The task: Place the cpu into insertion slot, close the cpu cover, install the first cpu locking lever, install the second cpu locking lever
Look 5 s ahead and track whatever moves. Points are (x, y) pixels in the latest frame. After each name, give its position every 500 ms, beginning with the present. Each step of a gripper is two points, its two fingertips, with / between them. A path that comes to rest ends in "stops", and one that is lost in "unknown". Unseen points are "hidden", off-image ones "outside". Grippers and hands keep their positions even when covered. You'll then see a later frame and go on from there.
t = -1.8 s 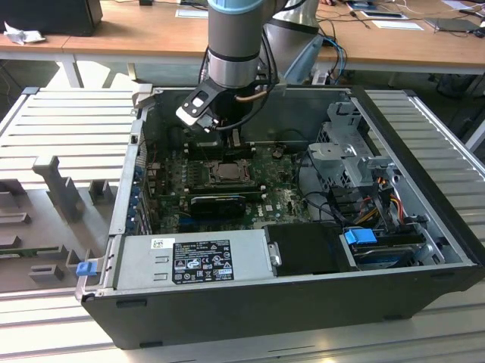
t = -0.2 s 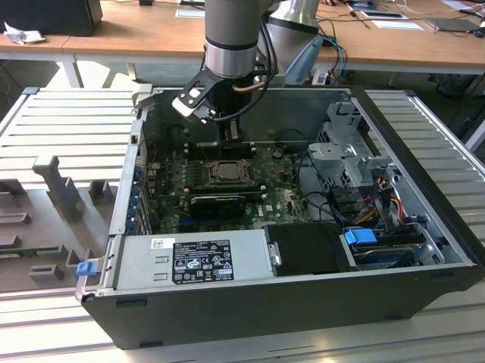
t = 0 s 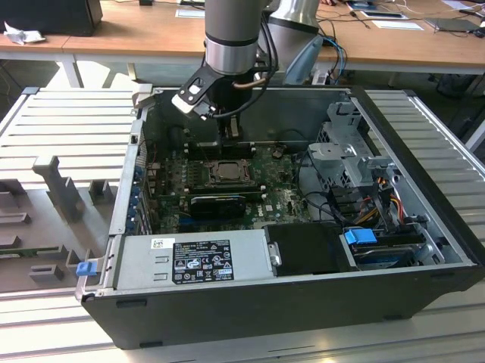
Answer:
gripper: (226, 154)/(226, 154) (227, 149)/(226, 149) (227, 145)/(227, 144) (227, 141)/(227, 141) stops

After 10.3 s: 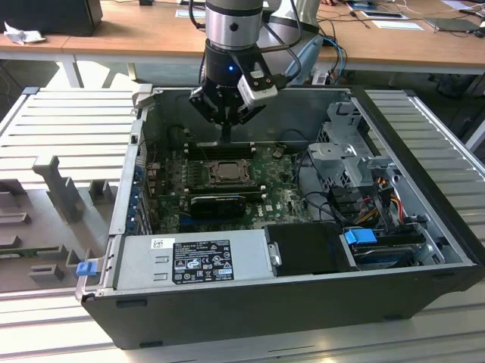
gripper: (226, 141)/(226, 141) (226, 141)/(226, 141) (226, 141)/(226, 141) (222, 140)/(222, 140) (219, 135)/(219, 135) (212, 135)/(211, 135) (205, 138)/(205, 138) (198, 142)/(198, 142) (189, 144)/(189, 144) stops

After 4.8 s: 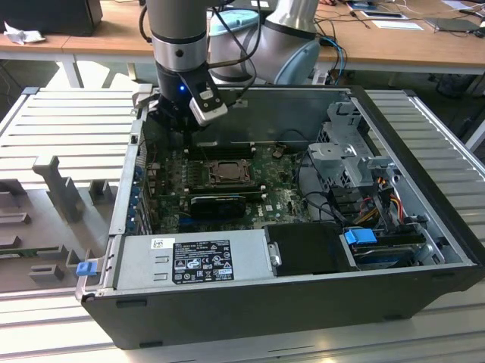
metal cpu locking lever: (202, 150) (202, 150) (203, 150) (205, 150) (211, 151) (217, 152) (222, 153) stops
gripper: (188, 145)/(188, 145) (189, 145)/(188, 145) (191, 143)/(190, 143) (195, 143)/(195, 143) (201, 143)/(201, 143) (207, 143)/(207, 143) (210, 143)/(209, 143) (213, 145)/(212, 145) (215, 146)/(215, 146) stops

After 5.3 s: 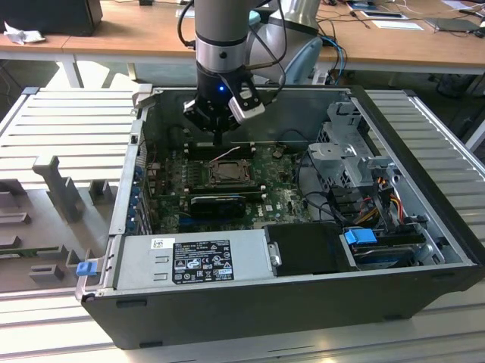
gripper: (218, 145)/(218, 145) (220, 145)/(219, 145) (222, 147)/(221, 147) (222, 147)/(222, 147) (226, 148)/(226, 148) (227, 148)/(227, 148) (227, 149)/(227, 149) (228, 150)/(227, 150) (229, 151)/(228, 151) (230, 151)/(230, 151) (232, 152)/(232, 152)

